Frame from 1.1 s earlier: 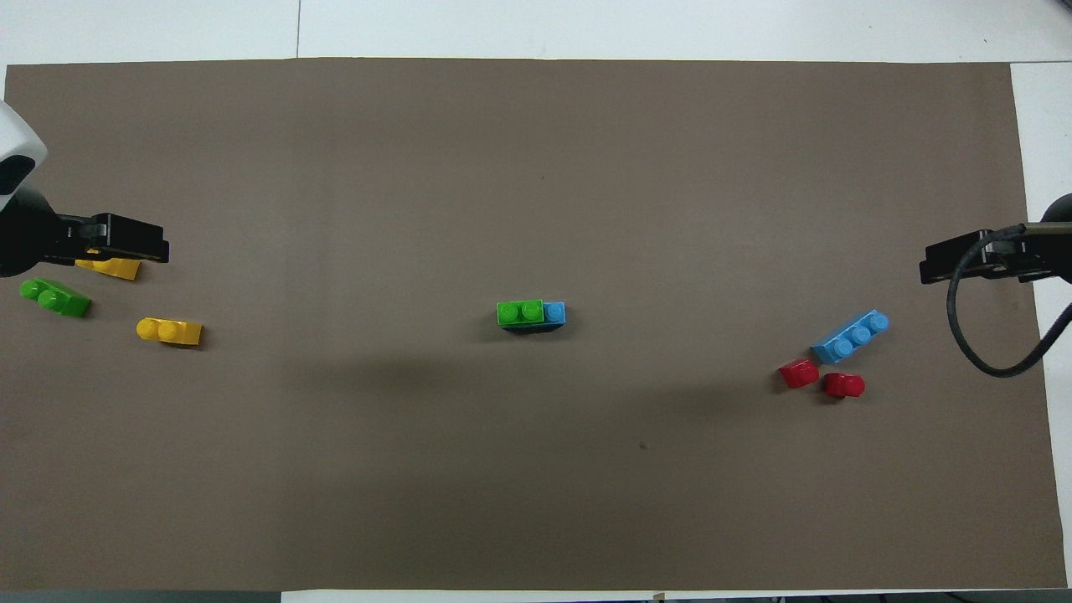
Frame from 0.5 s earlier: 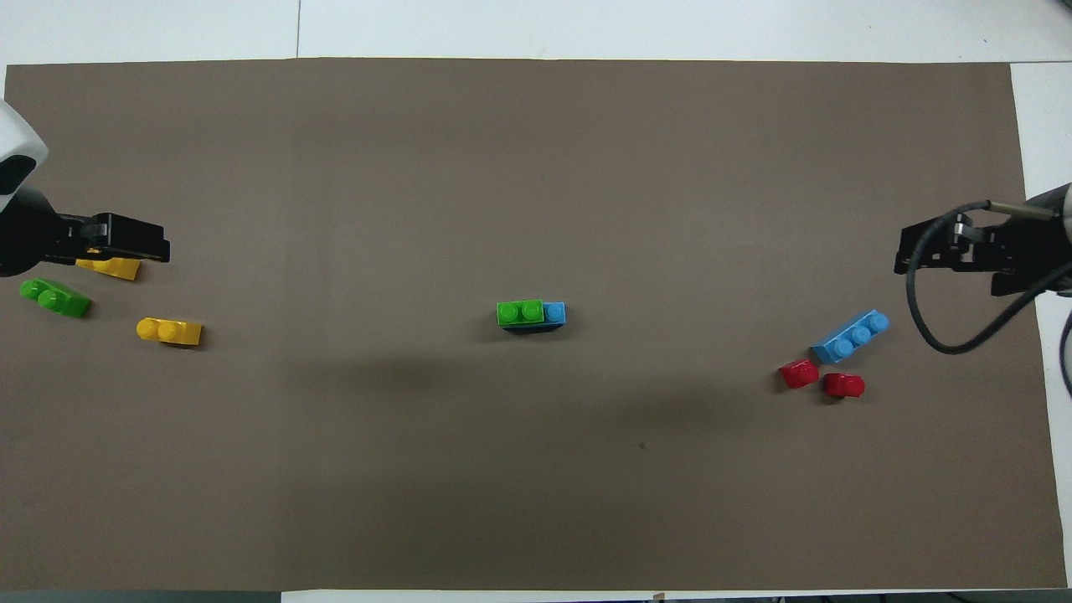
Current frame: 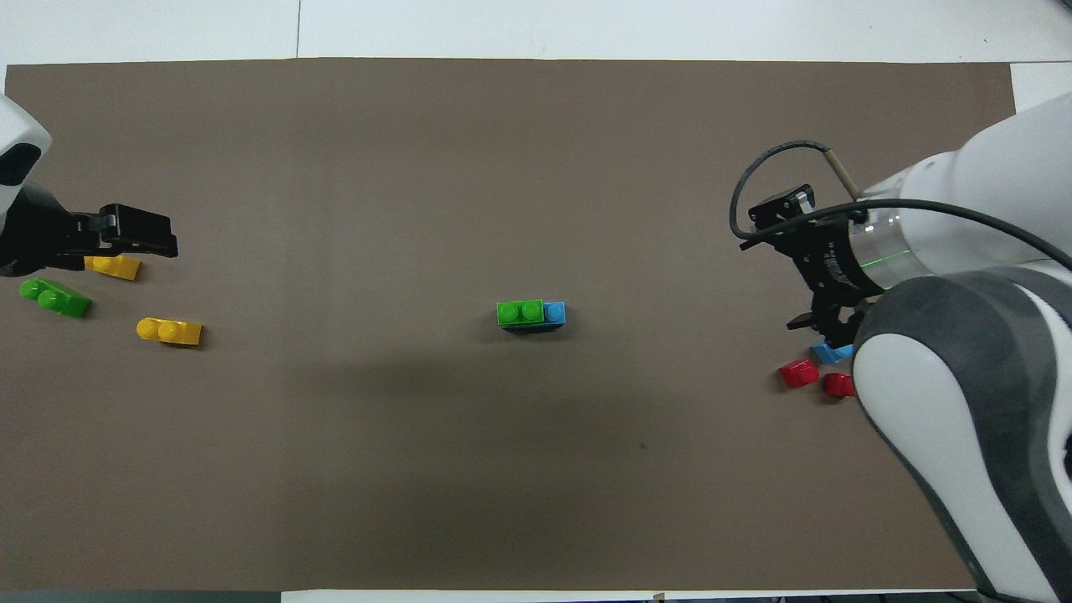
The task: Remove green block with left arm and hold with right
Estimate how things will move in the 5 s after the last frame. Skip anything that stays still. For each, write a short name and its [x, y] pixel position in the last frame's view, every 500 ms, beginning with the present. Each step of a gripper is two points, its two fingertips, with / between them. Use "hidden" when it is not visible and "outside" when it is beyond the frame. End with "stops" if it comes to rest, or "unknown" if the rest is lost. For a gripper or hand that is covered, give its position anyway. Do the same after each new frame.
green block: [521, 313] [521, 313] [521, 313] [521, 313] [521, 313] hidden hidden hidden hidden [271, 266] [265, 262]
long blue block: [533, 317] [533, 317] [533, 317] [533, 317] [533, 316] [533, 311] [533, 310] [533, 309] [594, 296] [738, 267] [787, 271]
robot's left gripper: [182, 244]/[96, 267] [349, 284]/[298, 349] [448, 298]/[439, 370] [479, 286]/[492, 352] [488, 280]/[504, 344] [503, 282]/[519, 342] [507, 288]/[517, 333] [515, 296]/[519, 319] [425, 281]/[425, 308] [300, 252]/[292, 278] [225, 238]/[213, 259]
robot's right gripper: [750, 323]/[718, 249] [655, 321]/[648, 254] [612, 327]/[607, 266] [580, 336]/[575, 277] [558, 336]/[554, 284] [552, 320]/[551, 299] [553, 319]/[552, 298] [552, 319]/[552, 298] [567, 304]/[566, 282] [773, 256]/[768, 234] [820, 291]/[815, 270]

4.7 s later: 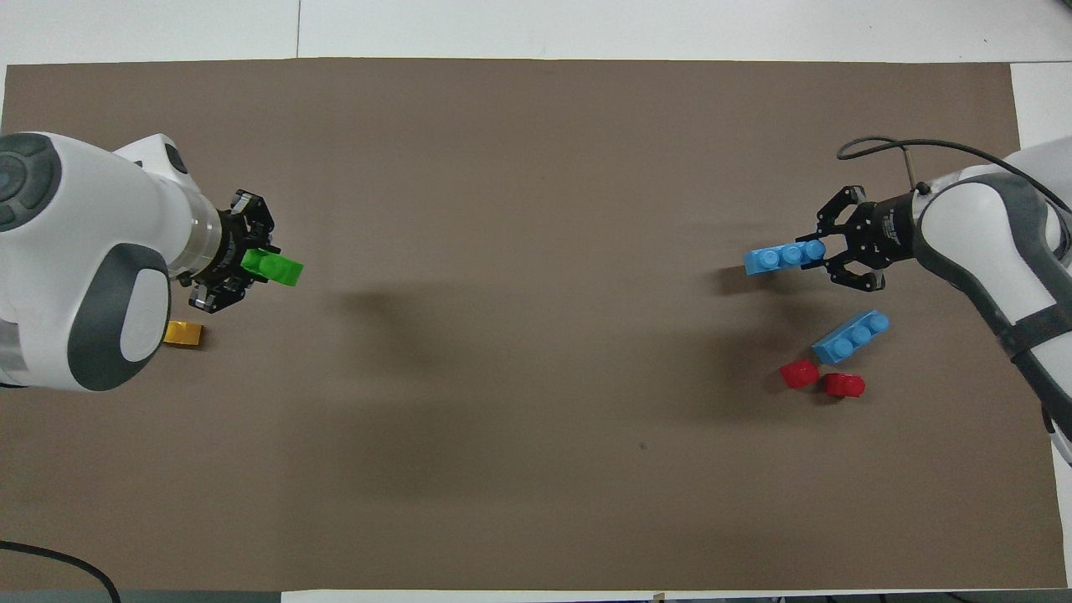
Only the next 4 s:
green block: [271, 266] [262, 261] [254, 256] stops
long blue block: [784, 258] [789, 277] [790, 293] [784, 300] stops
robot's left gripper: [258, 248]/[248, 272] [229, 237]/[217, 258] [255, 238]/[243, 257] [258, 217]/[218, 259] [225, 197]/[169, 236] [165, 232]/[84, 246] [147, 274]/[58, 285] [154, 287]/[65, 297] [154, 287]/[65, 297]
robot's right gripper: [811, 269]/[807, 247] [819, 296]/[814, 275] [805, 298]/[801, 277] [814, 298]/[799, 240] [882, 275]/[846, 216] [999, 264]/[917, 244] [1061, 294]/[964, 295] [1051, 296]/[955, 295] [1028, 299]/[936, 290]

